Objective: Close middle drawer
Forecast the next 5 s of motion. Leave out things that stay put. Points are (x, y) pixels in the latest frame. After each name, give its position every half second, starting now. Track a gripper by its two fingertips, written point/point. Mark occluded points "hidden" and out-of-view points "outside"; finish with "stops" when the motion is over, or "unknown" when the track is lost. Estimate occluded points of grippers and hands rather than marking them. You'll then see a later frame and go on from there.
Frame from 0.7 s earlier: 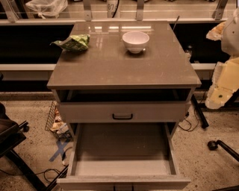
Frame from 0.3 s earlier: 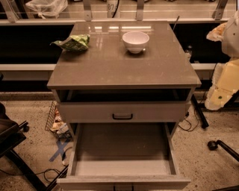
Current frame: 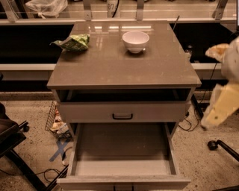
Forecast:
robot gripper with yellow fingers: (206, 53)/(203, 125) (206, 101)/(195, 166) (196, 140)/(183, 175) (187, 159)/(183, 171) (181, 169)/(179, 173) (175, 174)/(174, 178) (169, 180)/(168, 183) outside outside (159, 190)/(158, 190) (156, 186)/(155, 187)

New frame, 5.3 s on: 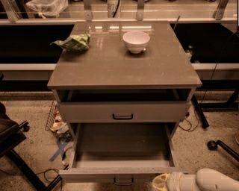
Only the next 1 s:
grey drawer with black handle: (123, 149) (123, 142) (123, 135)
robot gripper with yellow fingers: (153, 181)/(153, 184) (150, 170)/(150, 173) (149, 163)/(149, 166)

